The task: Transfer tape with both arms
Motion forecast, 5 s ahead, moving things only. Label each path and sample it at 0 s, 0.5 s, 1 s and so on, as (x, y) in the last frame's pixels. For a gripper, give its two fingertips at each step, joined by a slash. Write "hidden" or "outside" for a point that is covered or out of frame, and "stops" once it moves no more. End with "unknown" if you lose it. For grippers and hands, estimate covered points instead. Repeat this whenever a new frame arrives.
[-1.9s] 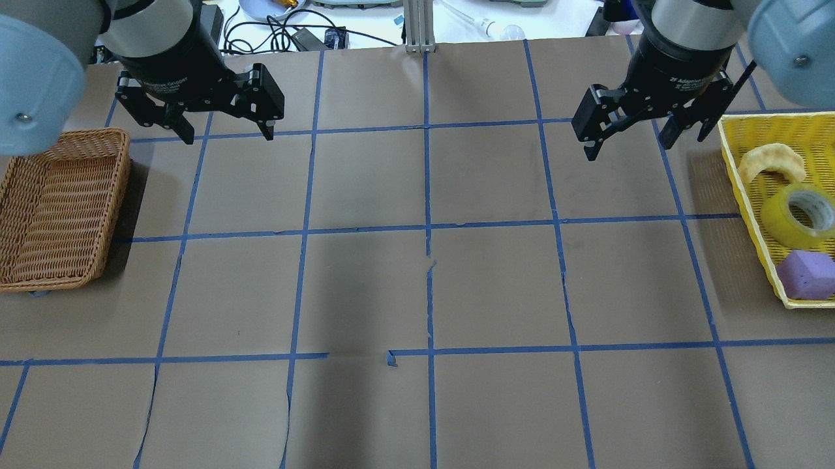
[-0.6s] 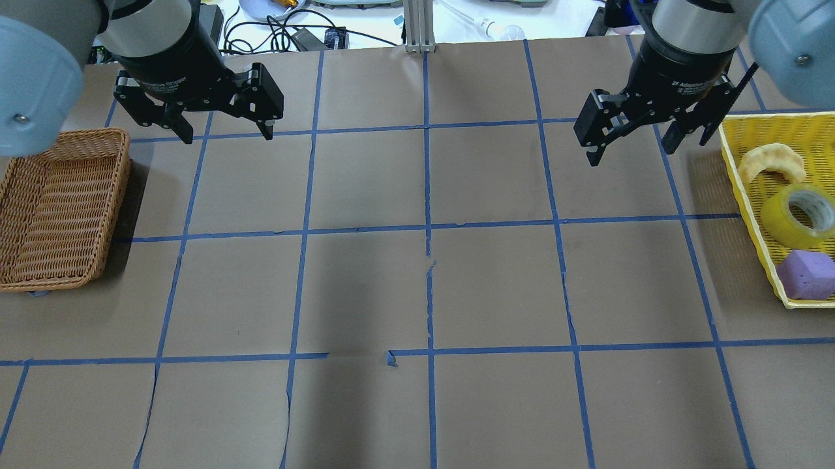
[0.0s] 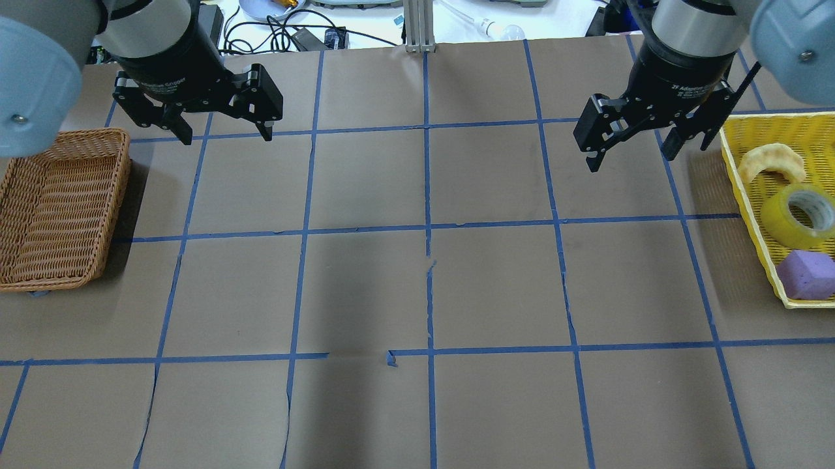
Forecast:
yellow tape roll: (799, 216) (799, 216) (799, 216) (799, 216) (799, 216) (799, 216) (799, 216) (799, 216) (806, 215) (813, 214) (815, 183)
robot's right gripper: (594, 166)/(663, 156) (593, 168)/(663, 158) (593, 168)/(662, 158) (598, 158)/(667, 149) (680, 128)/(747, 128) (751, 134)/(815, 141) (764, 177)/(818, 189) (767, 192)/(815, 204) (764, 196)/(808, 207) (779, 201)/(793, 204) (796, 173)/(809, 175)

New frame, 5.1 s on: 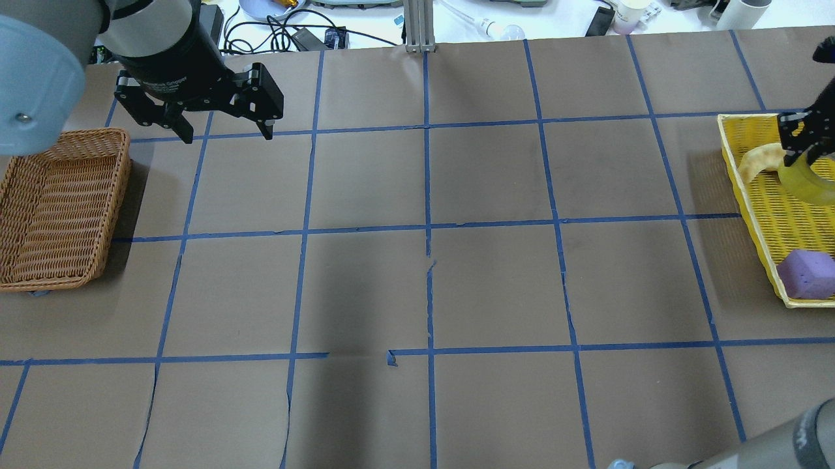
yellow tape roll: (815, 175) (648, 166) (493, 206) (446, 225) (425, 233) (425, 233) (425, 233) (425, 233) (429, 216) (379, 181) (242, 168)
robot's left gripper: (194, 138)/(267, 133) (194, 138)/(267, 134) (193, 139)/(266, 134) (185, 139)/(257, 132) (177, 167)/(244, 160) (250, 233)/(301, 213) (369, 246)/(403, 212) (399, 251)/(427, 219) (410, 242)/(421, 233) (365, 195)/(375, 189) (212, 164)/(223, 165)
robot's right gripper: (785, 162)/(799, 163) (618, 147)/(631, 149) (462, 191)/(472, 195) (408, 217)/(417, 221) (396, 213)/(413, 221) (436, 160)/(482, 175) (536, 141)/(596, 144) (554, 156)/(619, 154) (549, 152)/(614, 151) (567, 149)/(632, 144) (570, 147)/(637, 142)

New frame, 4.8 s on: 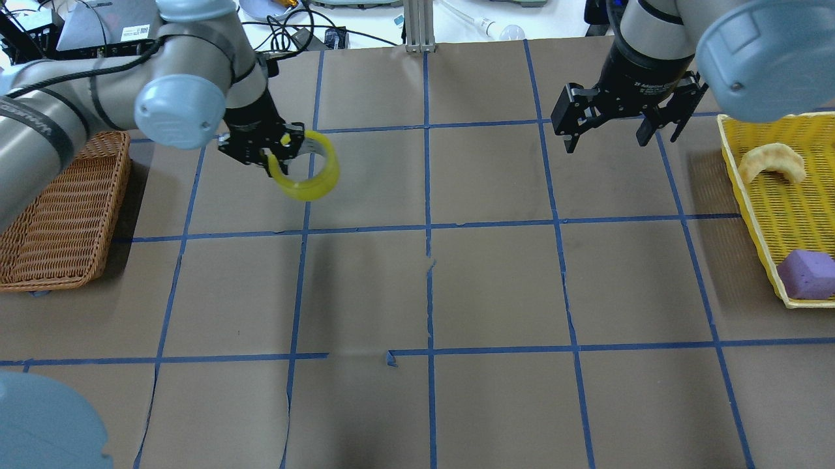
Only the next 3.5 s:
yellow tape roll: (304, 164) (145, 173) (89, 192) (67, 203) stops
robot's left gripper: (274, 173)/(286, 171) (120, 164)/(130, 168) (35, 175)/(45, 179) (17, 186)/(39, 194) (22, 149)/(66, 165) (110, 137)/(172, 138) (217, 144)/(286, 143) (212, 150)/(284, 148)

